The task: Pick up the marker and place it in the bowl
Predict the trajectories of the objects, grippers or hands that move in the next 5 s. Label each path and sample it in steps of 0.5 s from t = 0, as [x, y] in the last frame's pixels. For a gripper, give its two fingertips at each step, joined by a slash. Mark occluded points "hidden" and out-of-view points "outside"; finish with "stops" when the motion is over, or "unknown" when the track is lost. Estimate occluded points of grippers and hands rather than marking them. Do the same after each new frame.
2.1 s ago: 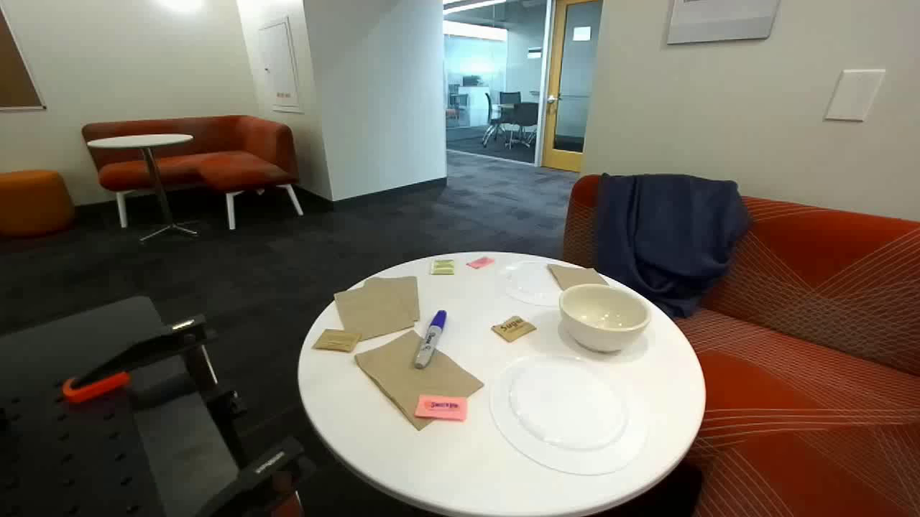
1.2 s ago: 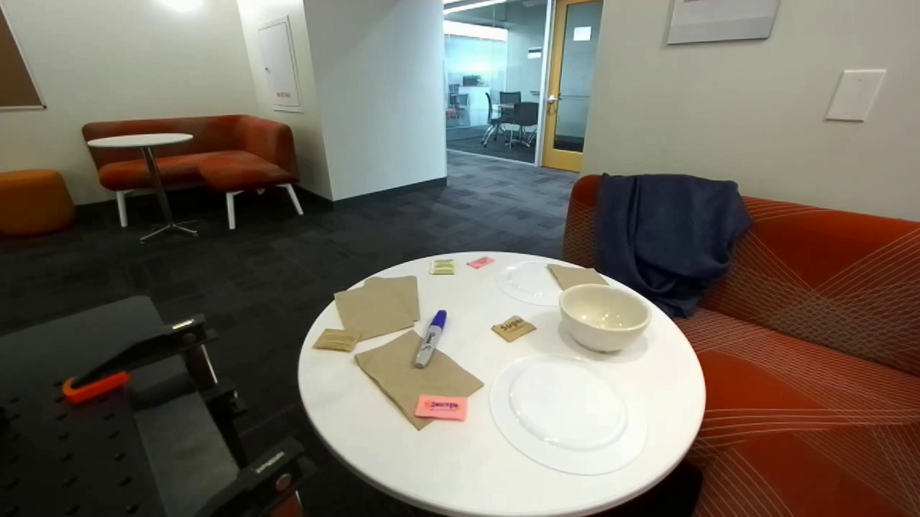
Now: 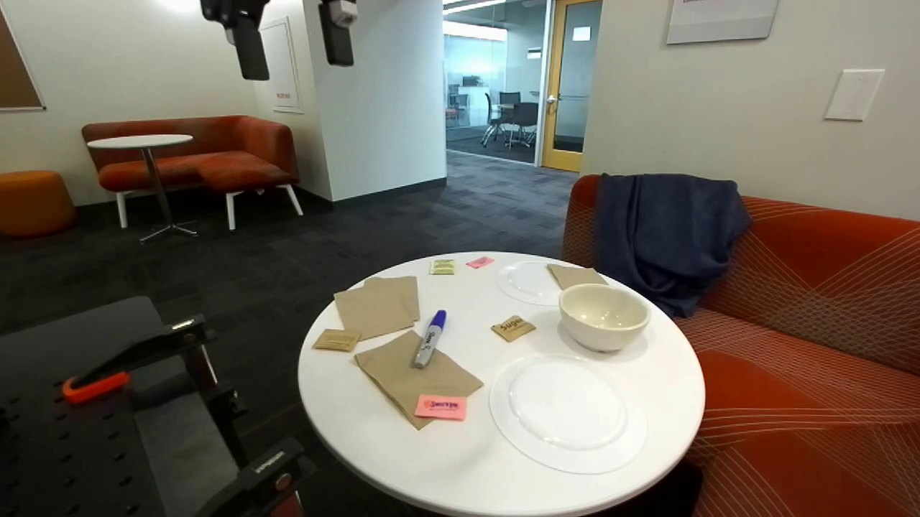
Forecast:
gripper: [343, 66]/[264, 79] [390, 139]/[308, 142] [394, 225]/[316, 219] [399, 252]/[322, 245] [411, 253]/[339, 248] [430, 285]/[364, 278] [447, 319]/[383, 308] [457, 313]/[394, 304] [451, 302]/[392, 295] [458, 308]/[403, 302] [464, 316]/[413, 311]

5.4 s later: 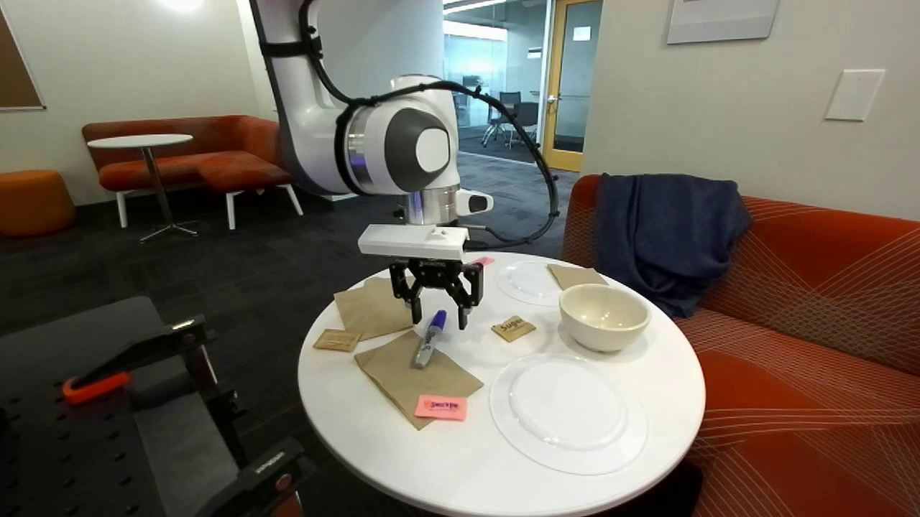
gray marker with blue cap: [430, 339] [433, 339] [449, 319] [470, 290] [507, 275] [553, 268] [598, 261] [609, 276] [620, 303] stops
gripper: [462, 325]/[419, 320] [448, 333]/[433, 331] [450, 327]/[438, 325] [475, 286]/[462, 285] [520, 259]/[507, 256] [584, 247]/[571, 244] [612, 256]/[599, 253] [621, 270]/[609, 266] [642, 256]/[607, 247] [635, 229]/[587, 218] [593, 204]/[544, 194]

